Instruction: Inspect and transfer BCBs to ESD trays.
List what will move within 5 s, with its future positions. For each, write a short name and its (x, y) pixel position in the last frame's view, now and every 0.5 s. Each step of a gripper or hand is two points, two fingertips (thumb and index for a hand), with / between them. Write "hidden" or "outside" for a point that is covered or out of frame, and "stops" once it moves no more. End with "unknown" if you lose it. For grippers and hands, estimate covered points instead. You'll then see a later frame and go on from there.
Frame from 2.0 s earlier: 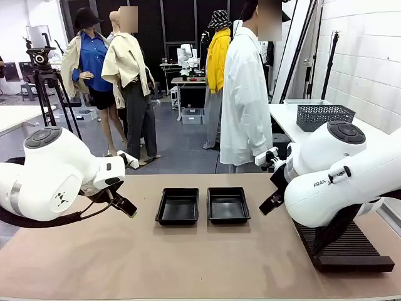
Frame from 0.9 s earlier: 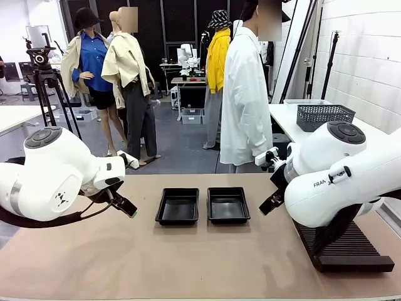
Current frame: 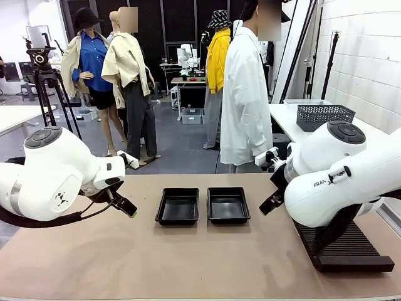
green circuit board: hidden hidden hidden hidden hidden hidden (313, 83) (315, 86) (318, 86) (320, 86) (313, 89)
hand on the left: (269, 166)/(266, 170) (269, 158)/(265, 162) (299, 118)/(296, 123) (317, 102)/(316, 107) (320, 108)/(322, 112) (321, 106)/(325, 108) (310, 79)/(314, 79) (312, 87)/(317, 89) (313, 85)/(318, 88) (314, 84)/(318, 88) (307, 89)/(311, 92)
hand on the right: outside outside outside outside outside outside (297, 78)/(301, 82) (308, 83)/(313, 87) (312, 79)/(315, 85) (317, 78)/(318, 84) (309, 88)/(309, 92)
robot's left gripper: (133, 215)/(113, 203) (124, 194)/(105, 186) (106, 171)/(94, 175) (58, 152)/(55, 170) (38, 154)/(37, 174) (34, 153)/(37, 173) stops
robot's right gripper: (282, 198)/(263, 211) (293, 181)/(273, 189) (307, 167)/(292, 159) (343, 155)/(342, 135) (365, 166)/(370, 146) (360, 166)/(366, 146) stops

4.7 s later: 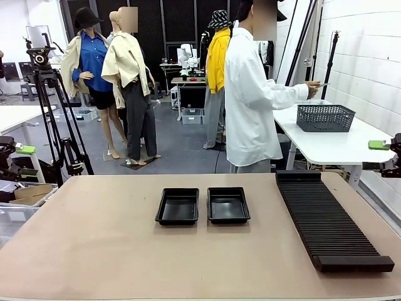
green circuit board: (321, 85) (307, 92) (286, 108) (279, 147) (308, 186) (320, 198) stops
hand on the left: (314, 87)/(318, 90) (303, 91)/(306, 94) (283, 103)/(286, 109) (277, 136)/(280, 147) (308, 174)/(312, 185) (321, 189)/(325, 200) (321, 182)/(326, 195) (298, 144)/(301, 153) (248, 165)/(245, 170) (246, 163)/(243, 168) (258, 162)/(255, 167)
hand on the right: (320, 82)/(319, 86) (301, 92)/(302, 96) (285, 112)/(285, 118) (278, 134)/(274, 141) outside outside outside outside outside outside outside

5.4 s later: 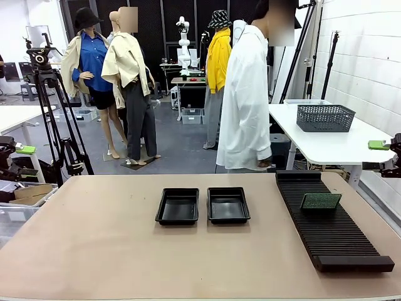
pale green circuit board: hidden hidden hidden hidden hidden (326, 90) (332, 78) (331, 80) (330, 80) (328, 80) (340, 78)
hand on the left: (271, 164)/(268, 167) (306, 108)/(306, 112) (325, 114)/(329, 117) (320, 119)/(324, 122) (331, 105)/(334, 107) (329, 88)/(332, 89) (332, 81)/(335, 82) (326, 87)/(329, 89) (332, 84)/(334, 90) (341, 79)/(341, 89) (343, 78)/(348, 80)
robot's right gripper: (361, 166)/(367, 146) (360, 166)/(367, 146) (342, 149)/(344, 134) (323, 151)/(321, 151) (319, 157)/(326, 170) (315, 163)/(326, 181) (318, 175)/(329, 192) (319, 178)/(330, 194) (317, 186)/(329, 202) (317, 189)/(328, 205) (316, 190)/(326, 204)

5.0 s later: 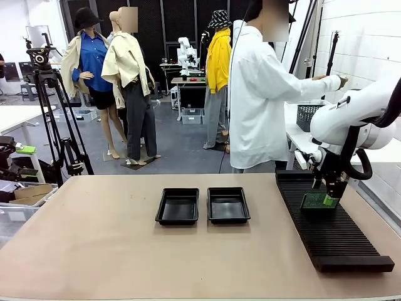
green circuit board: (321, 201) (321, 201) (321, 201) (320, 200) (321, 193) (321, 185) (325, 178) (328, 171) (328, 169) (321, 161) (305, 170)
pale green circuit board: (340, 78) (335, 82) (341, 78) (333, 78) (321, 86) (309, 94) hidden hidden hidden hidden hidden
hand on the left: (343, 78)/(348, 80) (343, 77)/(345, 84) (343, 80)/(349, 79) (338, 79)/(343, 78) (325, 84)/(329, 85) (313, 90)/(315, 92) (299, 110)/(299, 114) (285, 131)/(282, 135) (253, 159)/(250, 163) (248, 161)/(245, 166) (255, 160)/(252, 164)
hand on the right: (326, 76)/(330, 80) (327, 73)/(331, 76) (315, 80)/(320, 83) (315, 78)/(318, 82) (311, 89)/(313, 93) (308, 100)/(307, 105) (301, 92)/(302, 97) (294, 85)/(297, 88) outside outside outside
robot's right gripper: (316, 190)/(326, 204) (316, 194)/(323, 204) (317, 199)/(320, 202) (317, 199)/(318, 200) (317, 197)/(318, 198) (318, 184)/(318, 184) (324, 173)/(325, 173) (324, 169)/(325, 169) (324, 167)/(324, 167) (317, 157)/(317, 157) (305, 161)/(305, 162)

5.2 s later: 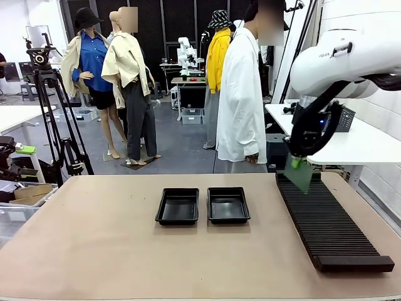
green circuit board: (298, 173) (261, 163) (230, 153) (211, 163) (200, 178) (189, 189) (176, 195) (175, 196) stops
hand on the left: (258, 159)/(254, 164) (273, 135)/(274, 139) outside outside outside outside outside outside outside outside outside
robot's right gripper: (297, 167)/(296, 167) (262, 159)/(262, 158) (232, 145)/(231, 145) (213, 156)/(213, 156) (205, 171)/(205, 171) (192, 183)/(192, 182) (181, 188)/(180, 187) stops

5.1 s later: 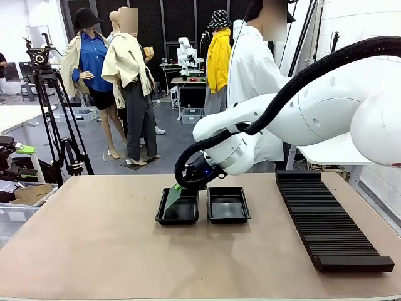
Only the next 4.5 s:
green circuit board: (172, 196) (175, 204) (178, 206) (181, 210) stops
hand on the left: outside outside outside outside outside outside outside (248, 161)/(245, 165) (254, 160)/(250, 164) (259, 159)/(256, 163)
robot's right gripper: (178, 189)/(178, 188) (179, 194)/(177, 192) (185, 197)/(175, 190) (199, 188)/(179, 175) (201, 187)/(180, 175) (201, 187)/(180, 175) (201, 187)/(180, 175) (202, 185)/(181, 173) (225, 170)/(208, 154) (260, 165)/(247, 145)

